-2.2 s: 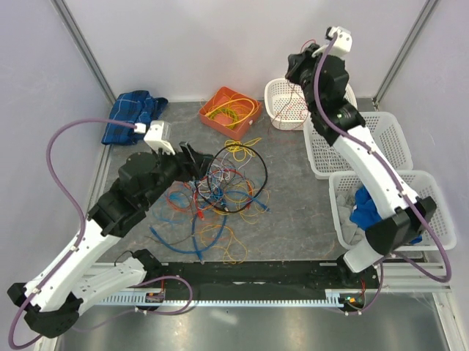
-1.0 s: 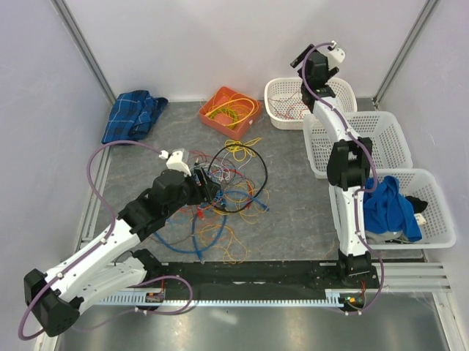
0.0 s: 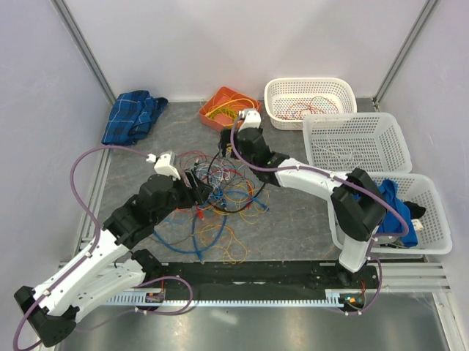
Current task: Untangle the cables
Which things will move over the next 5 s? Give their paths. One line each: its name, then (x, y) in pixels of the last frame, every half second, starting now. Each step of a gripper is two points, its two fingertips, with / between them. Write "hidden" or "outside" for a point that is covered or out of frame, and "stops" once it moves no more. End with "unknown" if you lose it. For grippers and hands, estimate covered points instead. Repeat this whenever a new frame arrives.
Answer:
thick yellow cable: (240, 148) (240, 148) (239, 149) (237, 149) (238, 149) (239, 149) (240, 149) (231, 157) (234, 156) (231, 154) (240, 140)
robot's left gripper: (194, 189)/(211, 187) (197, 197)/(213, 193) (198, 199)/(213, 194) (197, 198)/(211, 194) (197, 199)/(212, 195) (198, 200)/(212, 195) (198, 201)/(213, 196) (196, 199)/(211, 194) (179, 173)/(195, 169) (179, 164)/(198, 163) (188, 157)/(205, 158)
robot's right gripper: (222, 143)/(244, 141) (238, 147)/(261, 146) (249, 151)/(253, 150) (237, 176)/(238, 176) (254, 147)/(269, 149) (248, 142)/(264, 147) (252, 143)/(252, 143) (241, 144)/(241, 144) (235, 139)/(235, 139) (247, 98)/(247, 98) (242, 105)/(242, 105)

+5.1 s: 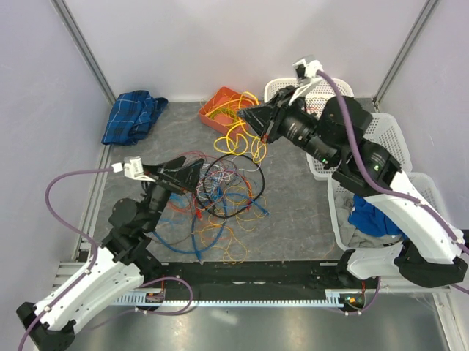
thick yellow cable: (241, 137) (233, 142) (226, 111) (225, 113) stops
thin yellow wire: (233, 212) (233, 212) (233, 212) (233, 212) (233, 212) (233, 212) (233, 212) (233, 212) (234, 191) (243, 164) (245, 155)
robot's left gripper: (185, 156)/(202, 158) (177, 164)/(193, 164) (175, 177)/(191, 176) (179, 180)/(196, 178) (179, 181)/(196, 179) (181, 185)/(199, 183) (185, 193)/(202, 190) (182, 195)/(199, 192) (183, 192)/(200, 189) (191, 171)/(207, 174) (224, 179)/(237, 192)
robot's right gripper: (240, 110)/(240, 110) (230, 101)/(230, 101) (227, 75)/(227, 75) (216, 86)/(237, 88) (213, 107)/(237, 105) (226, 205)/(242, 195) (210, 233)/(223, 218) (218, 216)/(218, 216) (227, 172)/(227, 172) (241, 137)/(241, 137) (239, 137)/(239, 137)

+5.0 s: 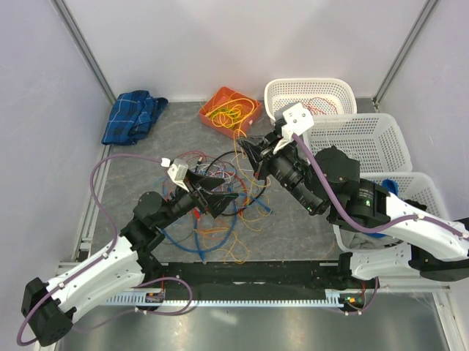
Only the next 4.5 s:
thin yellow wire: (245, 155) (239, 152) (245, 146) (251, 130) (236, 86) (240, 78) (235, 102) (232, 110) stops
robot's left gripper: (224, 179)/(237, 192) (221, 171)/(232, 188) (236, 168)/(238, 170) (237, 109)/(237, 109) (231, 77)/(231, 77) (230, 60)/(230, 60) (233, 83)/(233, 83) (219, 90)/(234, 82) (212, 97)/(236, 91) (232, 145)/(257, 142)
robot's right gripper: (239, 137)/(239, 137) (238, 137)/(238, 137) (235, 142)/(235, 142) (232, 168)/(261, 152) (258, 179)/(287, 168) (261, 183)/(289, 174) (263, 187)/(291, 180) (262, 188)/(289, 181) (257, 194)/(284, 187) (259, 204)/(284, 197)

